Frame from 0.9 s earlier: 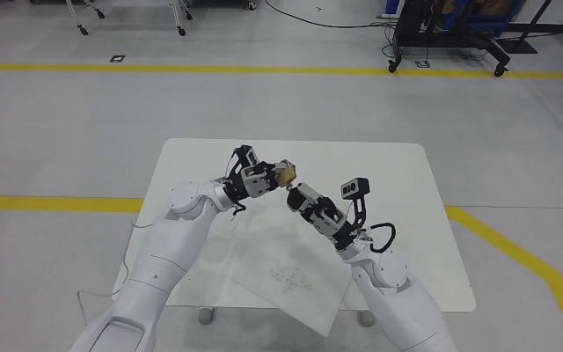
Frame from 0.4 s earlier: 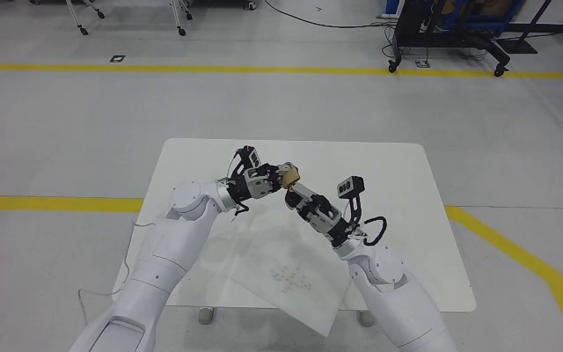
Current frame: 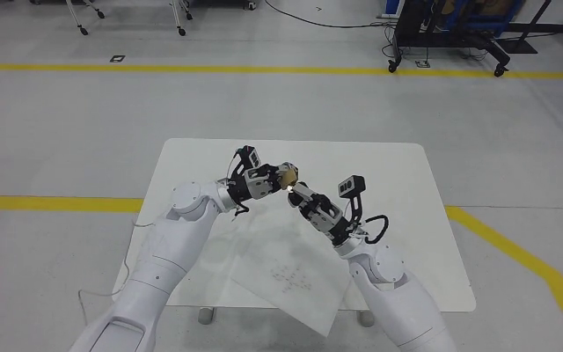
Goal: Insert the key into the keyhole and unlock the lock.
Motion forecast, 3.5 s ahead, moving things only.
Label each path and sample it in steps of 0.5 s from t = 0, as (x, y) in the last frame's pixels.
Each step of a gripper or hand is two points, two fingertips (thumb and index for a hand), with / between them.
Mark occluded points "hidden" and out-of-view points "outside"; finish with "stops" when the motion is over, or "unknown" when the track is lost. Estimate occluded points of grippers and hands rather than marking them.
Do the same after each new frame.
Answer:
brass padlock: (287, 174) (288, 175) (285, 173) (281, 180) (284, 205) (281, 221) (277, 225) (277, 224)
small silver key: (291, 187) (288, 190) (294, 187) (276, 195) (289, 217) (290, 231) stops
robot's left gripper: (298, 169)/(298, 169) (298, 168)/(298, 167) (290, 163)/(290, 162) (292, 165)/(292, 165) (289, 208)/(289, 208) (281, 215)/(281, 215) (271, 224)/(278, 223) (258, 213)/(295, 203)
robot's right gripper: (293, 183)/(293, 183) (290, 186)/(290, 186) (296, 182)/(295, 182) (351, 175)/(326, 187) (367, 178)/(344, 185) stops

